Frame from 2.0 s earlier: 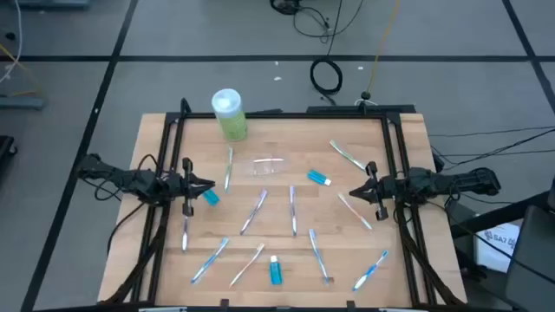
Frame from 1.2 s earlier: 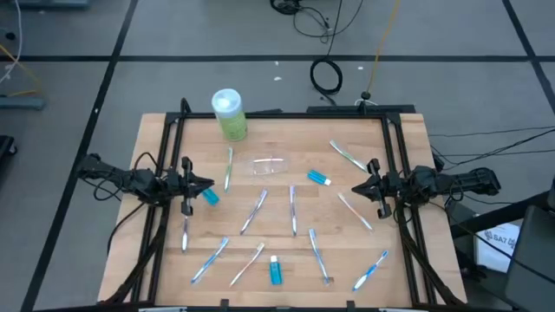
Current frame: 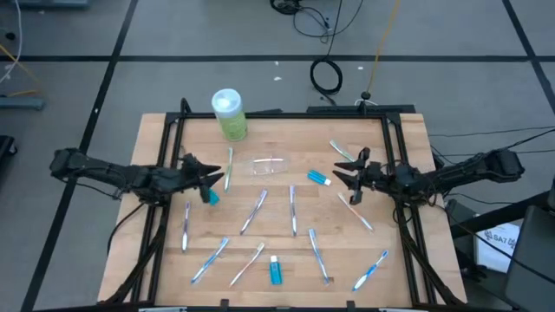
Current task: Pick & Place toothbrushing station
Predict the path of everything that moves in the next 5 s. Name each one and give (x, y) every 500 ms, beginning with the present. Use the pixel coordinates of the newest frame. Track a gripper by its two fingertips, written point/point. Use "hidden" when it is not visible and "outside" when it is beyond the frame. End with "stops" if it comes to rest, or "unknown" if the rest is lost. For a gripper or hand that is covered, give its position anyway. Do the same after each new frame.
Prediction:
green and white toothbrush: (229, 169) (229, 169) (229, 169) (229, 169) (229, 168) (227, 163) (227, 154) (234, 144) (245, 139) (251, 139) (253, 144)
robot's left gripper: (222, 168)/(225, 174) (219, 163)/(224, 167) (228, 165)/(234, 168) (224, 165)/(230, 168) (224, 166)/(224, 166) (225, 163)/(225, 163) (227, 153)/(227, 154) (234, 144)/(234, 144) (244, 139)/(244, 140) (254, 135)/(255, 135) (253, 147)/(254, 147)

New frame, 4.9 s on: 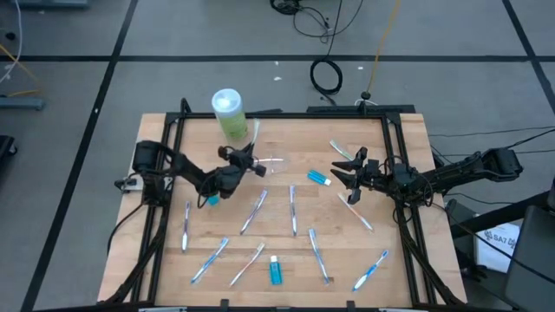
green and white toothbrush: (253, 143) (252, 150) (252, 151) (253, 151) (253, 151) (253, 151) (252, 151) (252, 151) (252, 151) (248, 153) (250, 156)

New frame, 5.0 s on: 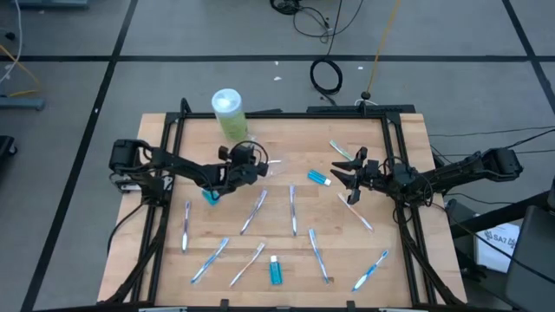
robot's left gripper: (252, 147)/(254, 147) (251, 146)/(257, 149) (249, 146)/(258, 152) (238, 176)/(246, 182) (211, 195)/(220, 200) (202, 194)/(213, 193) (196, 194)/(206, 190) (196, 196)/(206, 191) (198, 194)/(208, 189) (198, 190)/(207, 187) (203, 186)/(213, 184)

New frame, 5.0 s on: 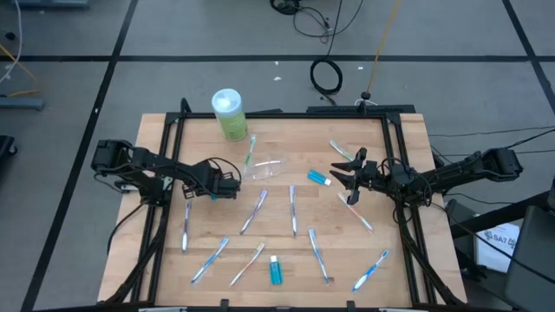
small teal toothpaste tube: (212, 190) hidden (237, 193) (246, 181) (256, 168) (264, 158) (266, 159) stops
robot's left gripper: (203, 186)/(213, 184) (221, 183)/(230, 185) (241, 187)/(248, 191) (267, 178)/(273, 184) (262, 149)/(270, 155) (264, 151)/(271, 157) (264, 152)/(271, 159) (267, 154)/(274, 162) stops

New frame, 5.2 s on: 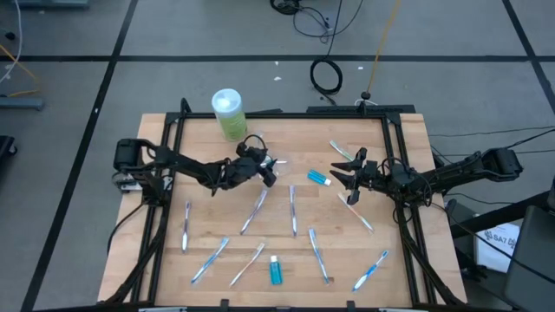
green and white toothbrush: (348, 156) (348, 156) (348, 156) (348, 156) (348, 156) (348, 156) (348, 156) (341, 148) (334, 138) (326, 145) (308, 150)
robot's left gripper: (268, 150)/(277, 160) (265, 158)/(273, 169) (254, 164)/(260, 178) (228, 149)/(235, 162) stops
robot's right gripper: (330, 170)/(331, 165) (330, 170)/(331, 165) (331, 163)/(334, 158) (330, 153)/(333, 148) (336, 149)/(343, 141) (337, 152)/(344, 145) (336, 153)/(341, 147) (337, 149)/(337, 148) (326, 130)/(326, 130) (318, 134)/(318, 133) (300, 139)/(300, 138)

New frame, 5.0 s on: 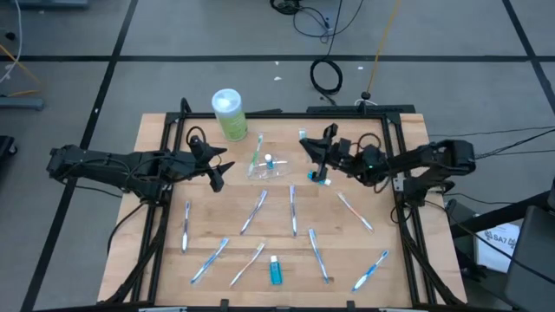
green and white toothbrush: (308, 150) (280, 146) (277, 147) (274, 148) (274, 150) stops
robot's left gripper: (228, 150)/(235, 162) (228, 150)/(235, 163) (228, 150)/(235, 163) (228, 150)/(235, 163) (228, 150)/(235, 163) (228, 150)/(235, 163) (228, 151)/(235, 163) (227, 152)/(234, 164) (235, 168)/(240, 180) (224, 193)/(231, 202) (198, 209)/(211, 213)
robot's right gripper: (300, 139)/(300, 138) (274, 137)/(275, 136) (271, 136)/(271, 136) (269, 139)/(269, 139) (268, 144)/(269, 143) (268, 145)/(269, 143) (266, 148)/(271, 140) (273, 161)/(277, 150) (291, 176)/(294, 166) (294, 180)/(297, 169) (294, 180)/(297, 169)

